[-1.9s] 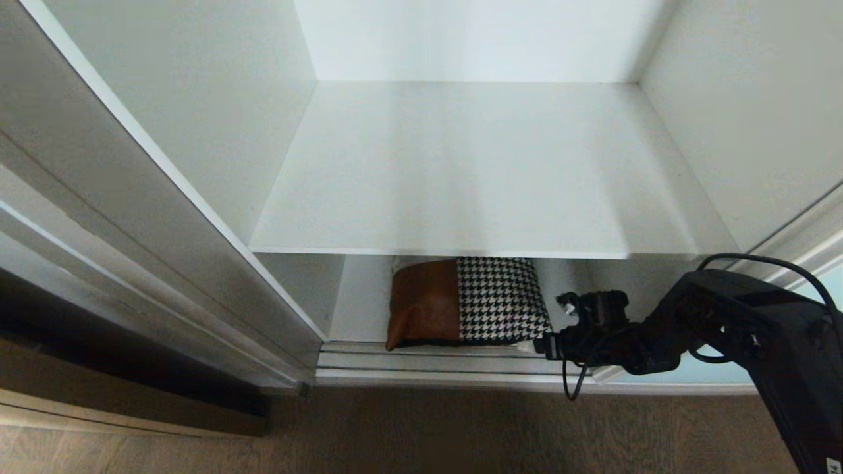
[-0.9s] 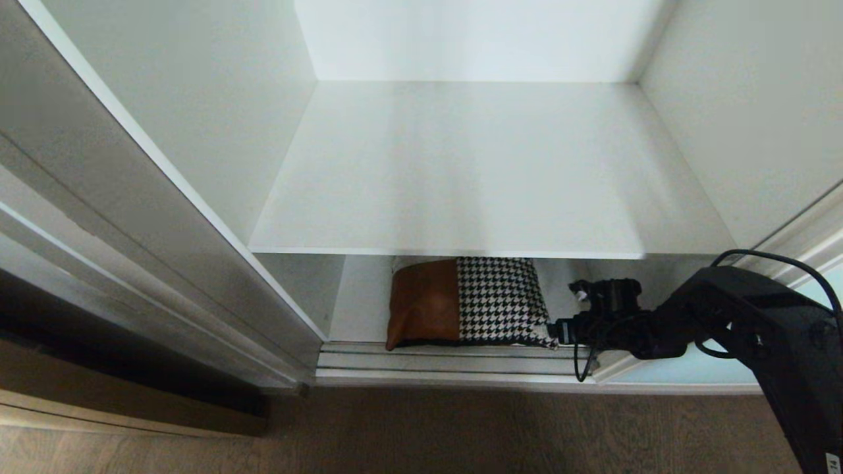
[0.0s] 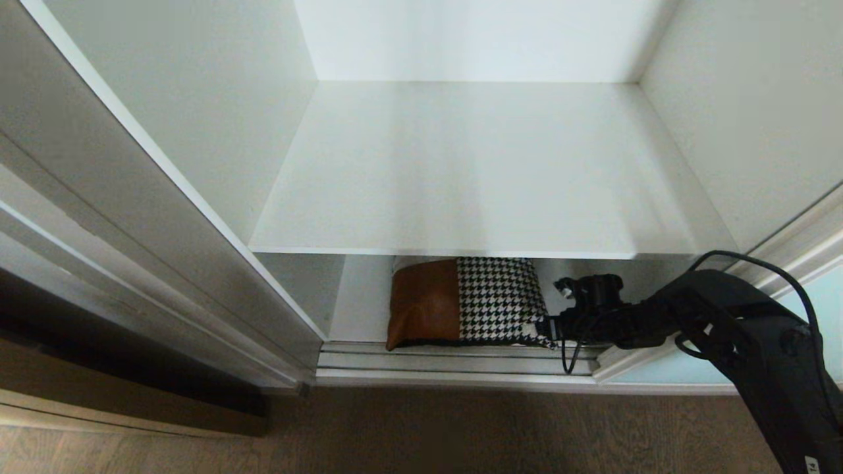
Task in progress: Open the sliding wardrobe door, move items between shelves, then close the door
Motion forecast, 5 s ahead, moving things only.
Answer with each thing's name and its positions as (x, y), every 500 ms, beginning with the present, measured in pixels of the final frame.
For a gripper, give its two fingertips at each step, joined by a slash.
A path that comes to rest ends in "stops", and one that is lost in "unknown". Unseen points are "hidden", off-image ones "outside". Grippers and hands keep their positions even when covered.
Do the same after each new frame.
brown and houndstooth cushion: (466, 294) (466, 294) (465, 293) (464, 293) (466, 295) (475, 307) (483, 315) (490, 318) (494, 319) stops
robot's left gripper: outside outside outside outside outside outside outside outside outside outside (223, 447)/(224, 447)
robot's right gripper: (521, 325)/(553, 323) (519, 327)/(551, 326) (523, 328)/(546, 328) (535, 330)/(536, 330) (537, 335)/(538, 335) (550, 360)/(551, 360) (561, 366)/(562, 366) (568, 371)/(569, 371) (577, 367)/(578, 367) (584, 365)/(586, 366) (584, 364)/(586, 364)

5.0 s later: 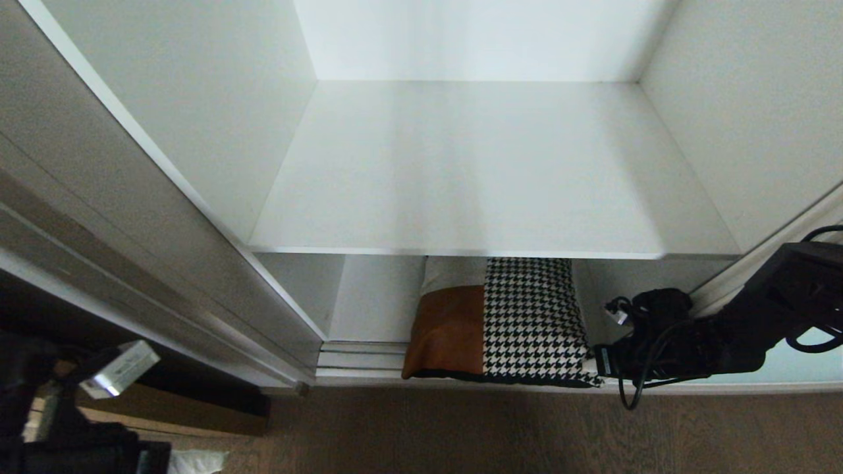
robot's left gripper: (223, 447)/(224, 447) (326, 414)/(327, 414) (372, 396)/(372, 396) (382, 388)/(385, 389) (372, 369)/(400, 376) (386, 358)/(423, 365) (394, 344)/(433, 352) (408, 341)/(445, 356) (411, 346)/(447, 364) (406, 337)/(441, 354) (408, 336)/(442, 354)

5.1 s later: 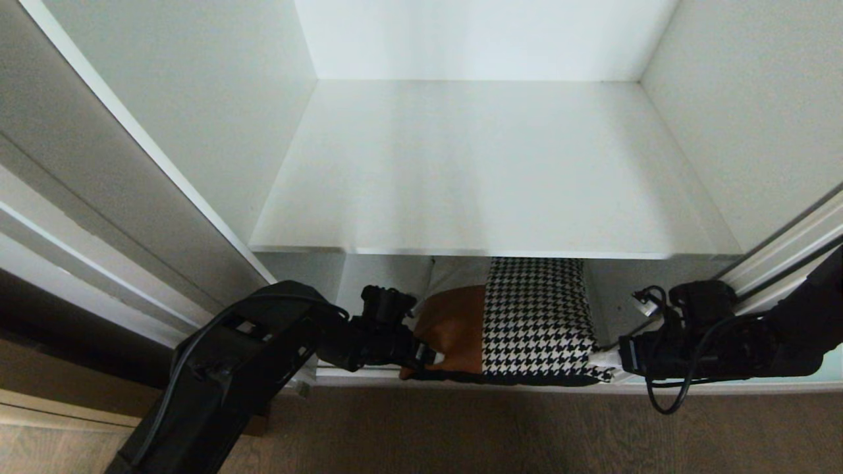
robot's left gripper: (408, 336)/(442, 354) (416, 336)/(449, 354) (429, 344)/(435, 347) (432, 345)/(432, 345) (424, 341)/(425, 342) (421, 312)/(421, 312) (417, 309)/(417, 309) (413, 311)/(413, 311) (411, 306)/(412, 306) (404, 326)/(405, 326) (403, 328)/(410, 329)

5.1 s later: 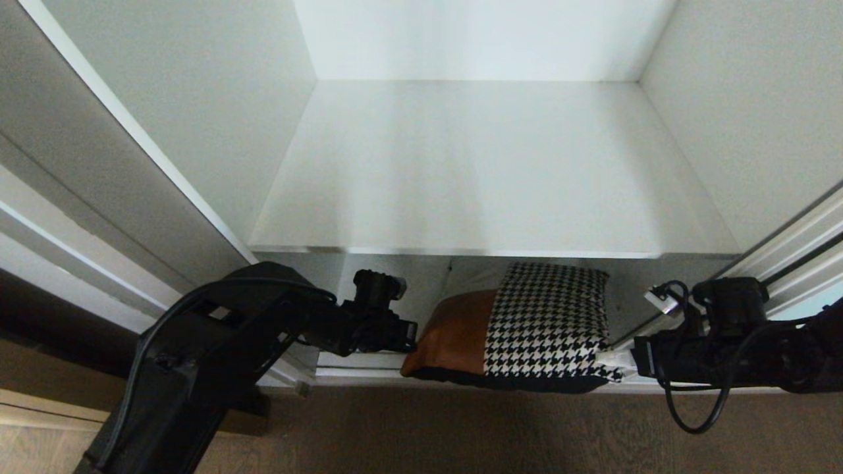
robot's left gripper: (402, 328)/(413, 331) (413, 330)/(438, 339) (406, 341)/(435, 354) (411, 334)/(436, 357) (417, 337)/(443, 356) (422, 322)/(445, 346) (431, 327)/(455, 338) (444, 345)/(444, 345) (444, 354)/(444, 354) (442, 335)/(442, 335) (440, 313)/(440, 313)

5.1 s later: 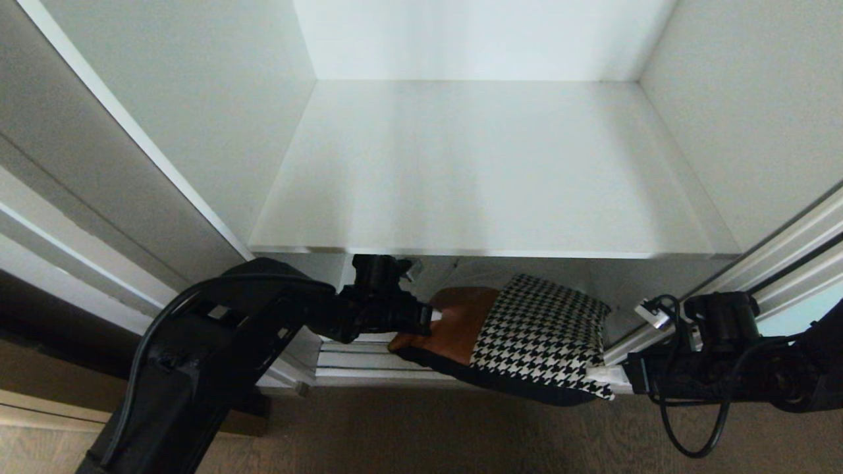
robot's left gripper: (439, 311)/(439, 311) (441, 307)/(442, 307) (451, 322)/(452, 323) (435, 346)/(436, 346) (417, 367)/(418, 367) (400, 362)/(401, 362) (398, 342)/(422, 348) (391, 361)/(419, 380) (388, 353)/(406, 391) (402, 342)/(417, 379) (416, 338)/(429, 375)

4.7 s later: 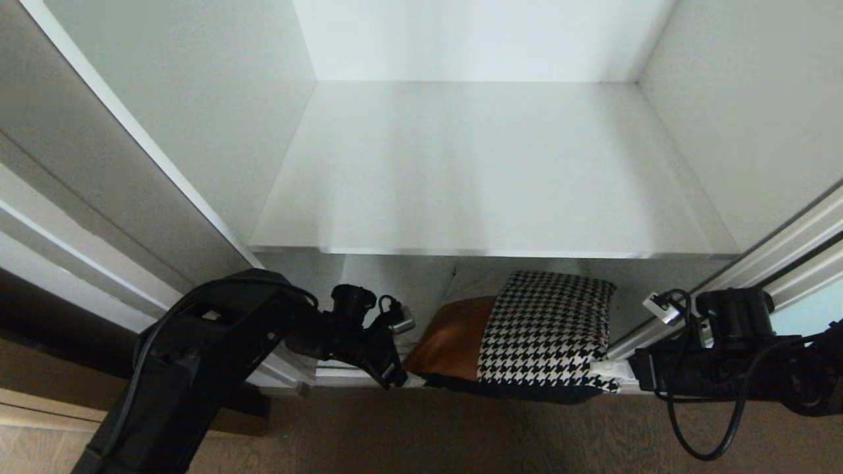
brown and houndstooth cushion: (515, 337) (514, 336) (514, 334) (514, 334) (516, 334) (518, 337) (518, 348) (521, 361) (528, 373) (527, 376) (531, 384)
robot's left gripper: (410, 341)/(423, 378) (418, 342)/(428, 380) (420, 339)/(429, 377) (418, 328)/(428, 368) (422, 343)/(425, 355) (429, 354)/(429, 354) (430, 370)/(430, 371) (440, 375)/(440, 376) (454, 366)/(455, 366) stops
robot's right gripper: (592, 363)/(593, 363) (592, 362)/(593, 362) (593, 361)/(593, 361) (593, 361)/(593, 361) (593, 361)/(593, 361) (592, 361)/(593, 361) (593, 365)/(594, 365) (594, 372)/(595, 372) (597, 370)/(598, 370) (598, 384)/(599, 384) (607, 405)/(608, 405)

